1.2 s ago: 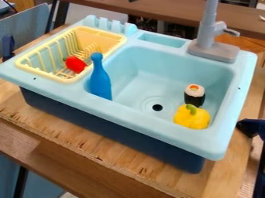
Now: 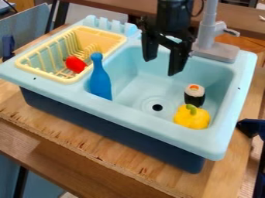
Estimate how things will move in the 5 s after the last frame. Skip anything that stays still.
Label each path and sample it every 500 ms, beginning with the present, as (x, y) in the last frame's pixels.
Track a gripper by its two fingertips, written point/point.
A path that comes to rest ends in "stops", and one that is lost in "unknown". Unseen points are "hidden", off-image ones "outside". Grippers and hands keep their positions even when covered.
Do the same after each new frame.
toy sushi roll: (195, 96) (195, 96) (195, 96) (195, 96) (194, 95) (192, 94) (183, 86) (156, 69) (132, 62) (138, 70) (150, 79)
robot gripper: (150, 59)/(175, 73) (160, 67)/(186, 81) (171, 75)/(196, 89) (181, 84)/(207, 97) (182, 89)/(206, 101) (180, 94)/(202, 104) (171, 91)/(191, 99) (145, 74)/(164, 83) (121, 68)/(140, 76) (127, 77)/(144, 83) (139, 85)/(156, 91)

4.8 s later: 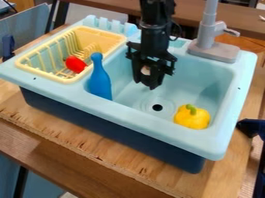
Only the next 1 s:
toy sushi roll: (150, 76) (151, 84) (134, 88)
robot gripper: (139, 81)/(155, 88) (140, 90)/(156, 96) (123, 94)/(141, 100)

